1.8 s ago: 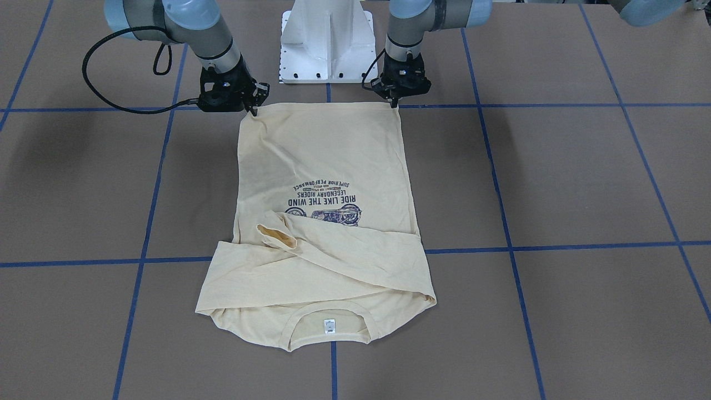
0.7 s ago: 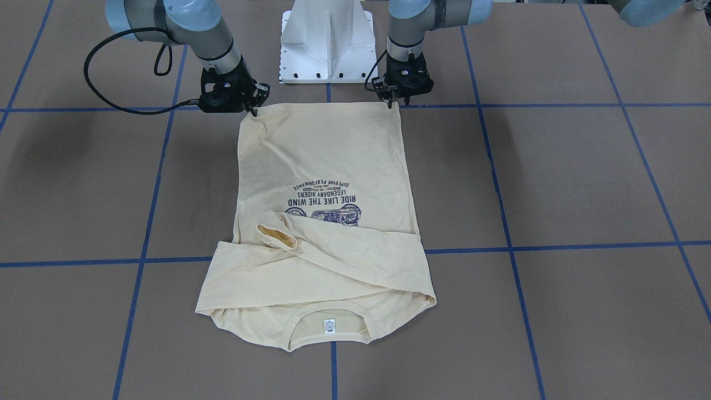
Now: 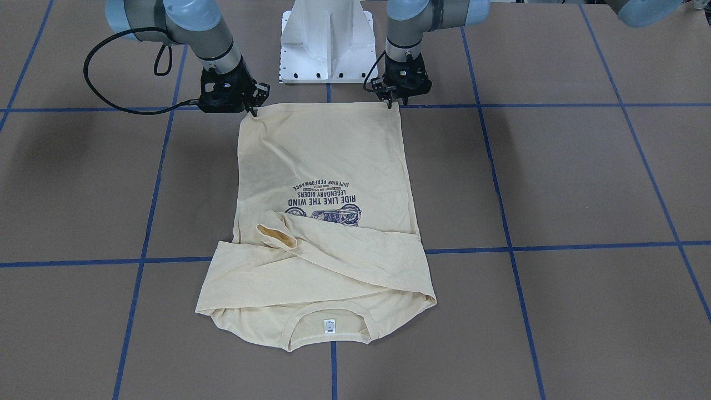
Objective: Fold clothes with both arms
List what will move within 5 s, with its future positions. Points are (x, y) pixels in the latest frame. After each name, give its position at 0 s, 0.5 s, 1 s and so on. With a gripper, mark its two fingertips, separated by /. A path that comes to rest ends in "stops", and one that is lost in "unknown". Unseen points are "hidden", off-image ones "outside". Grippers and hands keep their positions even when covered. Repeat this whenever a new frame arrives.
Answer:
cream printed shirt: (321, 228) (321, 228) (321, 228) (321, 225) (323, 216) (325, 203) (327, 191) (329, 199) (330, 218) (331, 225) (331, 232)
robot's left gripper: (405, 104)/(390, 107) (403, 106)/(391, 108) (400, 106)/(392, 107) (395, 101)/(394, 101) (405, 83)/(405, 83) (403, 62)/(403, 62) (401, 57)/(401, 57) (421, 88)/(421, 88) (443, 135)/(443, 135) (452, 195)/(451, 195) (446, 234)/(445, 234)
robot's right gripper: (254, 115)/(253, 115) (254, 115)/(253, 115) (254, 115)/(253, 115) (253, 116)/(252, 116) (250, 107)/(249, 107) (256, 75)/(255, 75) (261, 74)/(260, 74) (240, 121)/(239, 121) (229, 179)/(228, 178) (234, 238)/(233, 238) (238, 272)/(237, 272)

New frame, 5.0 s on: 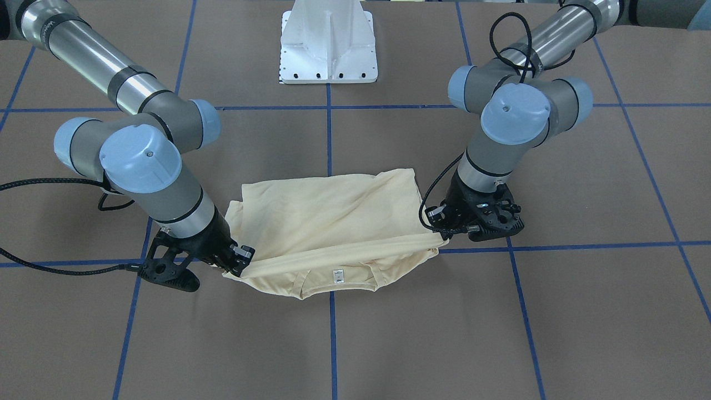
robot's left gripper: (445, 234)/(445, 234) (438, 249)/(438, 249) (431, 251)/(431, 251) (433, 249)/(426, 250) (446, 237)/(408, 240) (452, 212)/(413, 214) (454, 199)/(415, 198) stops
robot's right gripper: (238, 273)/(237, 272) (251, 276)/(250, 275) (252, 272)/(251, 272) (251, 273)/(248, 272) (266, 268)/(231, 262) (274, 230)/(236, 226) (263, 204)/(228, 198) (264, 200)/(230, 194) (269, 196)/(235, 190) (262, 195)/(244, 191) (255, 188)/(254, 188)

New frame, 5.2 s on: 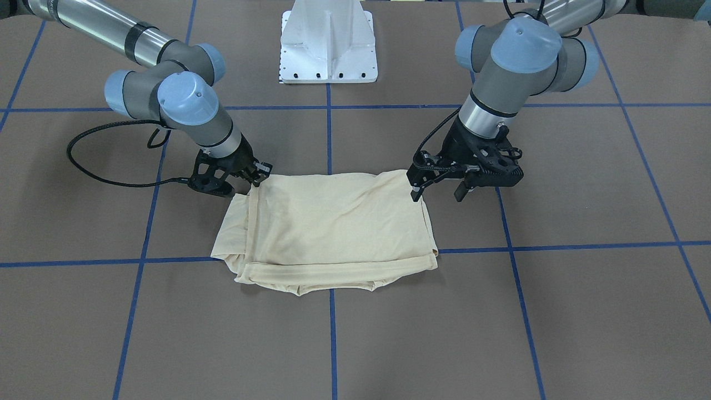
cream printed shirt: (331, 230) (334, 212) (337, 195) (340, 181) (344, 166) (347, 156) (347, 156) (347, 156) (345, 157) (340, 165) (340, 183)
robot's left gripper: (456, 199)/(416, 199) (457, 198)/(417, 197) (462, 198)/(423, 198) (456, 194)/(417, 193) (452, 185)/(416, 184) (437, 174)/(405, 175) (432, 173)/(406, 175) (421, 175)/(417, 175) (416, 180)/(416, 180) (397, 205)/(396, 205) (374, 225)/(373, 225)
robot's right gripper: (257, 184)/(256, 184) (288, 135)/(287, 135) (325, 83)/(324, 83) (338, 85)/(320, 81) (336, 121)/(302, 117) (329, 135)/(294, 132) (329, 136)/(294, 132) (326, 137)/(291, 133) (322, 140)/(287, 136) (315, 144)/(281, 139) (307, 148)/(273, 142)

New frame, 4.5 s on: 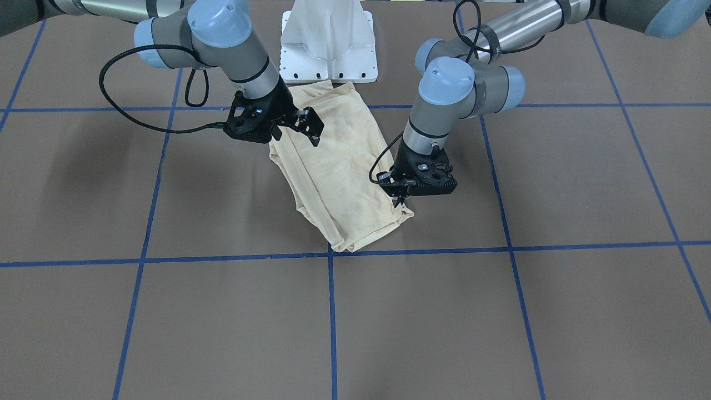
cream printed shirt: (340, 163) (340, 181) (340, 200) (347, 216) (360, 230) stops
robot's left gripper: (400, 203)/(399, 203) (374, 222)/(373, 222) (377, 265)/(376, 265) (418, 295)/(417, 295) (457, 286)/(427, 292) (464, 223)/(425, 223) (462, 208)/(423, 208) (461, 207)/(423, 207) (462, 205)/(423, 204) (465, 201)/(427, 200) (466, 200)/(428, 200)
robot's right gripper: (316, 144)/(281, 139) (308, 148)/(274, 142) (305, 150)/(271, 144) (305, 151)/(270, 145) (307, 154)/(273, 148) (313, 158)/(280, 151) (324, 168)/(292, 158) (322, 169)/(292, 157) (319, 171)/(292, 155) (321, 167)/(297, 148) (320, 166)/(297, 146)

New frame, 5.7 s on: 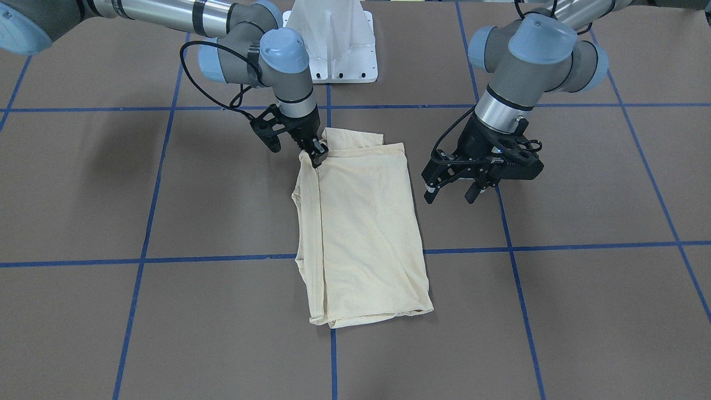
cream printed shirt: (360, 230) (360, 230) (361, 229) (361, 229) (360, 230) (360, 230) (360, 230) (360, 230) (359, 229) (356, 222) (354, 213)
robot's left gripper: (467, 201)/(429, 201) (467, 202)/(429, 202) (466, 203)/(429, 202) (447, 187)/(413, 187) (411, 157)/(382, 159) (411, 152)/(384, 156) (408, 150)/(384, 155) (404, 149)/(384, 152) (400, 147)/(386, 150) (393, 144)/(392, 145) (382, 119)/(381, 119)
robot's right gripper: (318, 168)/(305, 155) (318, 161)/(316, 160) (320, 157)/(319, 155) (317, 153)/(316, 152) (314, 156)/(313, 155) (315, 156)/(313, 154) (315, 156)/(313, 154) (314, 156)/(313, 155) (314, 156)/(313, 155) (310, 157)/(309, 156) (300, 144)/(298, 143)

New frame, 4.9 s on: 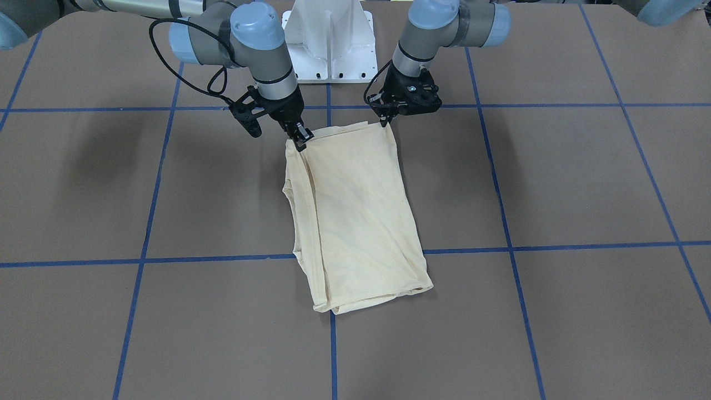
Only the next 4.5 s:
cream printed shirt: (353, 217) (354, 204) (356, 191) (358, 185) (366, 204) (372, 217) (375, 227) (375, 230) stops
robot's left gripper: (387, 129)/(386, 129) (372, 98)/(371, 98) (375, 90)/(374, 90) (393, 110)/(392, 110) (419, 137)/(418, 137) (421, 191)/(420, 191) (432, 232)/(431, 232) (440, 246)/(439, 246) (440, 251)/(438, 251) (467, 259)/(443, 264)
robot's right gripper: (302, 150)/(300, 149) (304, 126)/(302, 125) (302, 127)/(300, 126) (301, 150)/(299, 149) (323, 183)/(321, 182) (340, 229)/(338, 228) (351, 252)/(349, 251) (341, 261)/(339, 260) (339, 262)/(337, 261) (343, 279)/(325, 268)

